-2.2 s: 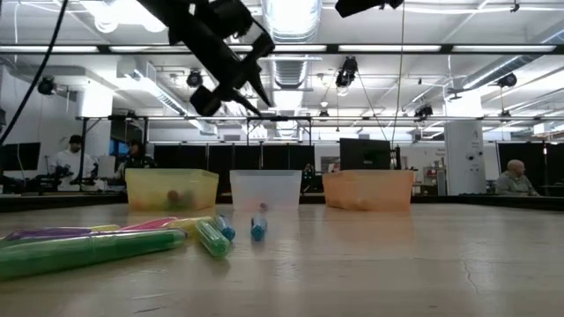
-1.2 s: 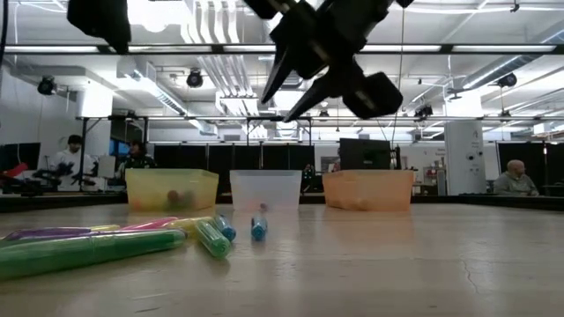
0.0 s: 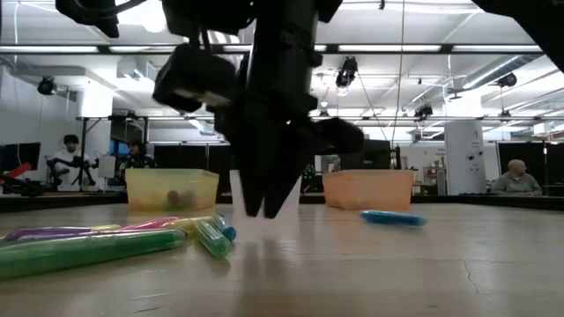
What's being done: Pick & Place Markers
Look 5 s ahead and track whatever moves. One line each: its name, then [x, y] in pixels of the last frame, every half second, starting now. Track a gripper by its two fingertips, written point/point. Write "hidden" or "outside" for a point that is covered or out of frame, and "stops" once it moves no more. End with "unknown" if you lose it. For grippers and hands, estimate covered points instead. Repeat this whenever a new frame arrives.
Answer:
blue marker: [392, 217] [399, 217] [399, 217] [400, 218] [384, 206] [305, 148] [279, 147] [272, 169] [269, 195] [268, 207] [268, 207]
robot's right gripper: [254, 213]/[266, 215] [380, 184]/[393, 179] [398, 188]/[418, 188] [387, 215]/[405, 215] [396, 226]/[400, 226] [294, 143]/[297, 144] [276, 140]/[278, 141] [269, 173]/[272, 174] [254, 151]/[267, 158] [262, 95]/[274, 102] [220, 61]/[239, 74]

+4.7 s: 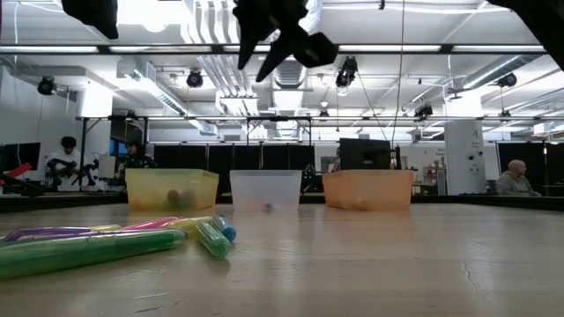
blue marker: [224, 227] [224, 227] [224, 227] [240, 227] [248, 226] [268, 139] [269, 166] [268, 184] [266, 202] stops
robot's right gripper: [244, 71]/[258, 81] [218, 95]/[240, 107] [217, 188]/[249, 195] [219, 222]/[246, 226] [241, 228]/[245, 229] [261, 141]/[264, 141] [267, 163]/[269, 163] [267, 168]/[278, 170] [241, 124]/[258, 132] [212, 80]/[234, 95] [209, 128]/[244, 146]

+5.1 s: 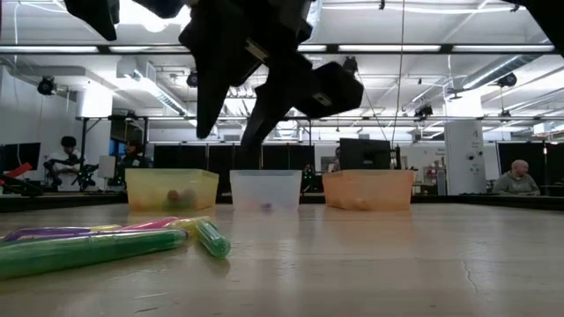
green marker: [211, 239] [211, 239] [217, 238] [242, 235] [259, 229] [276, 217] [277, 220] [277, 220] [283, 220] [284, 209] [267, 155]
robot's left gripper: [115, 34]/[112, 23] [113, 40]/[110, 29] [100, 61]/[97, 52] [100, 60]/[97, 51] [99, 60]/[96, 51] [97, 60]/[94, 50] [88, 57]/[85, 46] stops
robot's right gripper: [206, 135]/[242, 153] [205, 193]/[237, 204] [195, 211]/[227, 222] [210, 241]/[238, 248] [241, 240]/[245, 240] [248, 159]/[248, 159] [249, 144]/[257, 148] [271, 179]/[300, 185] [267, 207]/[289, 211] [284, 227]/[292, 228] [257, 165]/[259, 166]

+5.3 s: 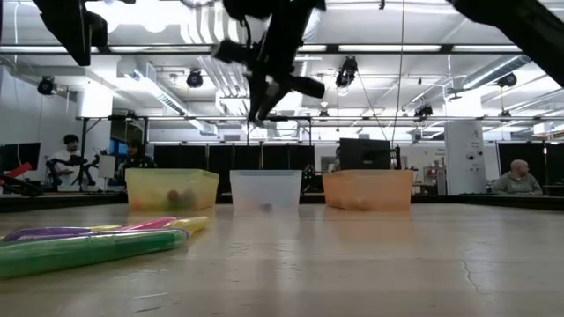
green marker: [256, 122] [263, 166] [269, 202] stops
pink marker: [143, 227] [143, 227] [143, 227] [143, 227] [143, 227] [143, 227] [139, 228] [137, 228] [166, 210] [214, 182] [262, 153]
yellow marker: [66, 235] [66, 235] [66, 235] [66, 235] [66, 235] [66, 235] [65, 235] [58, 235] [54, 235] stops
robot's left gripper: [87, 59]/[83, 49] [86, 59]/[83, 49] [100, 58]/[98, 48] [133, 55]/[136, 40] [151, 138]/[163, 126] [169, 186]/[189, 177] [149, 218]/[169, 214] [150, 240]/[165, 239] [188, 202]/[193, 201] [235, 148]/[239, 147] [262, 149]/[265, 147]
robot's right gripper: [253, 123]/[255, 123] [274, 166]/[279, 167] [260, 162]/[273, 167] [264, 81]/[276, 89] outside/[338, 5] outside [395, 5]/[398, 10] [393, 1]/[396, 5] outside/[389, 3] stops

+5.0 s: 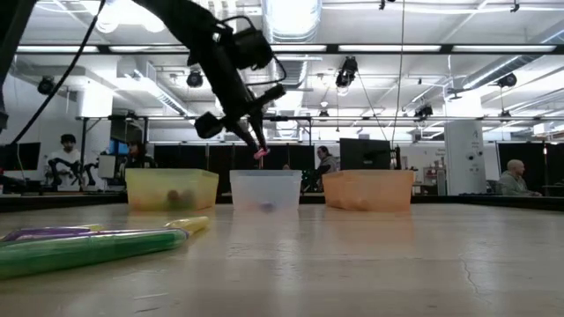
pink marker: [262, 153] [259, 178] [256, 202] [262, 207] stops
yellow marker: [187, 226] [187, 226] [187, 226] [187, 226] [187, 226] [184, 227] [197, 225] [243, 192] [272, 155] [256, 169] [255, 184]
robot's left gripper: [262, 149]/[265, 147] [262, 158]/[273, 151] [266, 133]/[285, 120] [208, 141]/[235, 126] [183, 189]/[211, 177] [181, 229]/[209, 220] [201, 236]/[210, 233] [269, 189]/[273, 188] [280, 138]/[283, 136] [256, 159]/[265, 156] [270, 155]/[283, 148]
robot's right gripper: outside/[388, 2] outside/[386, 3] outside/[387, 4] [388, 8]/[389, 11] [389, 10]/[391, 14] [389, 10]/[390, 13] stops

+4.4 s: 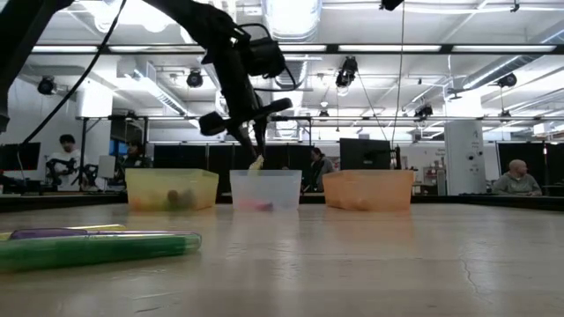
yellow marker: [256, 166] [255, 181] [254, 196] [253, 205] stops
yellow marker: [60, 234] [60, 234] [60, 234] [60, 234] [57, 234] [47, 235] [67, 223] [155, 170] [243, 118] [266, 157] [264, 203]
robot's left gripper: [258, 157]/[264, 155] [265, 157]/[278, 151] [255, 137]/[274, 124] [87, 165]/[120, 155] [66, 221]/[100, 212] [58, 248]/[90, 242] [115, 235]/[119, 234] [203, 177]/[207, 175] [253, 114]/[255, 112] [270, 151]/[272, 149] [281, 156]/[290, 150]
robot's right gripper: [386, 7]/[387, 11] [385, 7]/[387, 11] [391, 10]/[393, 13] [394, 5]/[395, 8] [393, 4]/[394, 7] [393, 2]/[394, 6] [389, 0]/[390, 4] outside outside [357, 7]/[359, 10] [354, 21]/[356, 23]

